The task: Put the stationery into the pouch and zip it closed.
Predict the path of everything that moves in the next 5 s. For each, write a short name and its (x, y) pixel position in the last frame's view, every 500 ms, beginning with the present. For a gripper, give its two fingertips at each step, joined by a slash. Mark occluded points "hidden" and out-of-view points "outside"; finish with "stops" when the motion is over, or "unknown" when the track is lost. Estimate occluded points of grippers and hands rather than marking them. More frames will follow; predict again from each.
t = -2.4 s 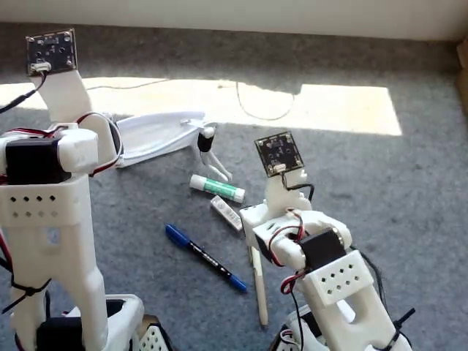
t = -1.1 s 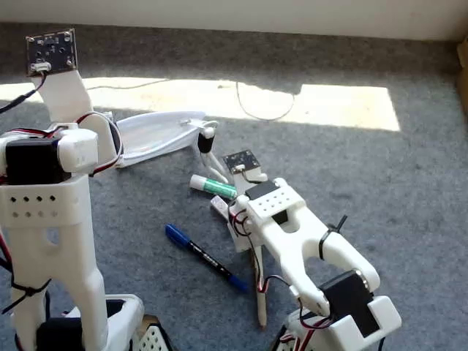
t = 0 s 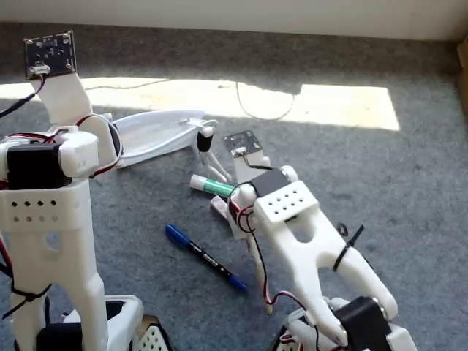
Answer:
beige pen: (257, 259) (251, 226) (241, 192) (211, 155) (189, 122) (174, 111) (160, 105) (159, 116) (162, 133) (160, 140) hidden
right gripper: (246, 231)/(255, 228) (242, 196)/(254, 194) (234, 162)/(247, 159) (206, 128)/(221, 123) (186, 100)/(208, 93) (170, 89)/(192, 82) (154, 82)/(175, 75) (154, 97)/(173, 91) (156, 102)/(177, 88) (156, 102)/(178, 86) (168, 115)/(192, 100)

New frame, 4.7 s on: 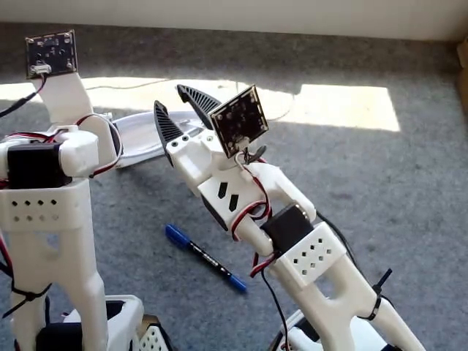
white translucent zipper pouch: (156, 136) (152, 135) (149, 133) (144, 133) (131, 135) (118, 134) (113, 134) (113, 133) (122, 134) (137, 133) (149, 131)
pale pink eraser: hidden hidden hidden (227, 214) (227, 214) (227, 214) (228, 215) (230, 217) hidden hidden (218, 156)
left gripper: (112, 146)/(118, 143) (108, 145)/(114, 142) (104, 143)/(110, 140) (98, 142)/(104, 139) (86, 146)/(92, 142) (74, 147)/(81, 143) (69, 147)/(76, 144) (69, 148)/(76, 144) (80, 147)/(87, 144) (95, 147)/(102, 143) (107, 146)/(113, 143)
right gripper: (156, 102)/(178, 86) (176, 124)/(201, 109) (196, 145)/(223, 132) (213, 169)/(240, 157) (213, 200)/(238, 187) (213, 210)/(234, 198) (215, 214)/(233, 204) (219, 215)/(234, 206) (224, 204)/(238, 196) (225, 186)/(240, 178) (206, 155)/(224, 147)

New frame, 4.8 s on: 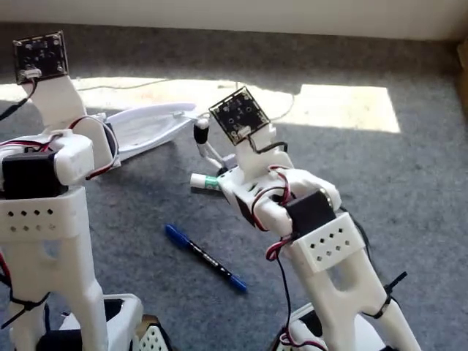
white translucent zipper pouch: (148, 130) (150, 132) (151, 135) (152, 135) (152, 136) (152, 136) (152, 135) (152, 135) (142, 134) (129, 134) (118, 132)
pale pink eraser: (233, 170) (196, 134) (168, 114) (161, 113) (159, 114) (155, 116) (159, 124) (164, 133) hidden hidden hidden
left gripper: (107, 146)/(113, 143) (107, 146)/(113, 143) (107, 148)/(114, 145) (107, 148)/(114, 145) (107, 148)/(114, 145) (107, 148)/(114, 145) (107, 148)/(114, 145) (107, 148)/(114, 145) (98, 148)/(105, 145) (87, 148)/(93, 145) (77, 149)/(83, 145)
right gripper: (222, 170)/(238, 163) (183, 133)/(203, 123) (153, 108)/(176, 96) (146, 108)/(168, 97) (145, 108)/(167, 100) (142, 109)/(162, 100) (143, 122)/(166, 110) (146, 139)/(171, 122) (175, 146)/(203, 132) (204, 153)/(233, 142) (203, 167)/(229, 154)

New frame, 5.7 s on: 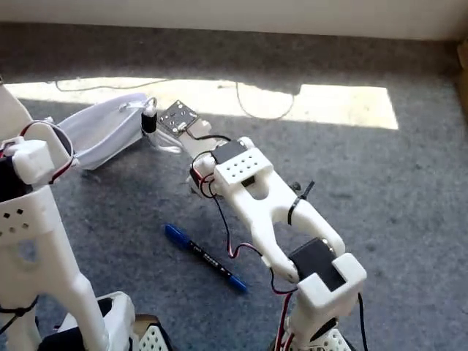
white translucent zipper pouch: (103, 130) (103, 132) (103, 132) (103, 132) (103, 132) (103, 132) (114, 132) (140, 134) (167, 136) stops
green and white glue stick: (218, 185) hidden (226, 197) (238, 193) (239, 190) (239, 190) (246, 180) (260, 154) (274, 127) (266, 94) (220, 85)
left gripper: (63, 149)/(69, 146) (62, 149)/(69, 146) (62, 149)/(69, 146) (62, 149)/(69, 146) (62, 149)/(69, 146) (62, 149)/(69, 146) (72, 148)/(79, 144) (97, 144)/(103, 141) (121, 140)/(128, 137) stops
right gripper: (202, 185)/(224, 171) (206, 197)/(224, 183) (213, 198)/(228, 185) (223, 191)/(239, 179) (223, 187)/(239, 175) (223, 188)/(237, 177) (230, 174)/(244, 164) (246, 143)/(262, 135) (262, 112)/(280, 107) (248, 83)/(278, 82) (202, 75)/(231, 73)

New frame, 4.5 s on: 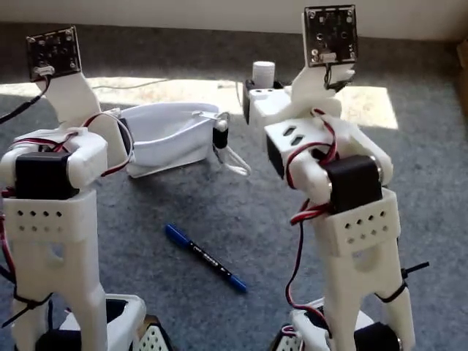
white translucent zipper pouch: (167, 137) (167, 137) (167, 137) (166, 137) (165, 137) (158, 135) (147, 131) (141, 130) (136, 129) stops
green and white glue stick: (266, 94) (220, 85) (181, 83) (174, 104) (168, 126) (161, 142) (151, 140) (147, 141) (143, 141) stops
left gripper: (122, 141)/(129, 138) (122, 141)/(129, 138) (122, 141)/(128, 138) (121, 141)/(127, 138) (120, 141)/(126, 138) (112, 140)/(118, 137) (97, 138)/(104, 134) (92, 138)/(98, 134) (87, 138)/(93, 134) stops
right gripper: (248, 83)/(278, 82) (202, 75)/(231, 73) (163, 73)/(191, 68) (155, 92)/(180, 80) (151, 109)/(176, 91) (172, 133)/(201, 113) (191, 172)/(219, 153) (185, 199)/(212, 182) (180, 227)/(205, 210) (178, 241)/(201, 225) (178, 247)/(198, 231)

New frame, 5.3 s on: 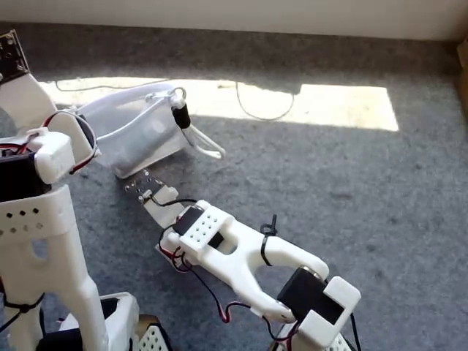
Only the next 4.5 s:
white translucent zipper pouch: (134, 128) (134, 128) (134, 128) (146, 131) (166, 134) (176, 136) stops
green and white glue stick: (142, 141) (142, 141) (142, 141) (151, 141) (162, 138) (168, 136) stops
blue marker: hidden (200, 264) (200, 262) (198, 242) (193, 205) (190, 166) (213, 132) (216, 98) (200, 95) (179, 124)
left gripper: (85, 137)/(91, 134) (85, 137)/(91, 134) (85, 137)/(91, 134) (100, 138)/(107, 135) (122, 141)/(129, 138) (133, 143)/(139, 141) stops
right gripper: (178, 250)/(197, 235) (180, 252)/(189, 242) (176, 248)/(185, 238) (175, 224)/(190, 214) (177, 185)/(195, 175) (179, 149)/(202, 141) (208, 119)/(230, 110) (213, 84)/(236, 78) (197, 76)/(218, 74) (175, 110)/(195, 108)

